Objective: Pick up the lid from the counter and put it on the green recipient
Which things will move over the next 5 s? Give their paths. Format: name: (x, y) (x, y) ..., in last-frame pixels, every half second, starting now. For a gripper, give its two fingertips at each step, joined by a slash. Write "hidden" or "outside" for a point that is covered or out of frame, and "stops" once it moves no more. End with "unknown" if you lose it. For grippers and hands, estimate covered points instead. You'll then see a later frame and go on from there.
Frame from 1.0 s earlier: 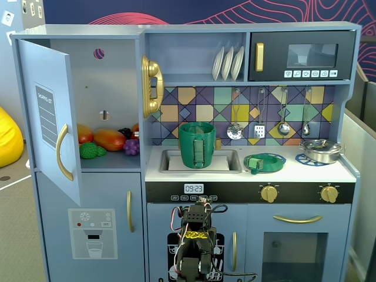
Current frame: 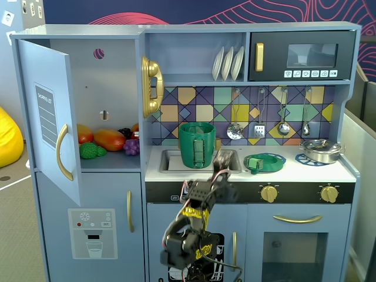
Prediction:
green plastic lid: (264, 163) (264, 163) (264, 163) (264, 163) (264, 163) (264, 163) (257, 155) (243, 123) (199, 115) (197, 122) (197, 124)
black robot gripper: (220, 184)/(233, 188) (227, 156)/(256, 165) (239, 155)/(266, 167) (247, 159)/(271, 166) (250, 162)/(263, 165) (250, 162)/(261, 164) (247, 155)/(259, 157) (236, 124)/(247, 127) (194, 116)/(207, 116) (193, 122)/(206, 122) (191, 124)/(207, 124)

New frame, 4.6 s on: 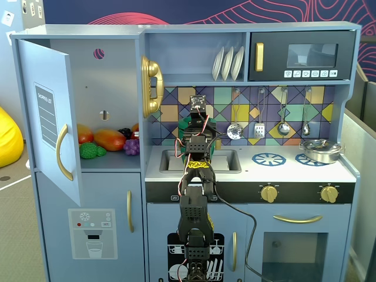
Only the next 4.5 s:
black robot gripper: (193, 123)/(206, 123) (190, 124)/(208, 125) (187, 125)/(210, 126) (184, 125)/(212, 127) (190, 152)/(210, 153) (195, 177)/(207, 177) (195, 198)/(203, 198) (196, 215)/(200, 215) stops

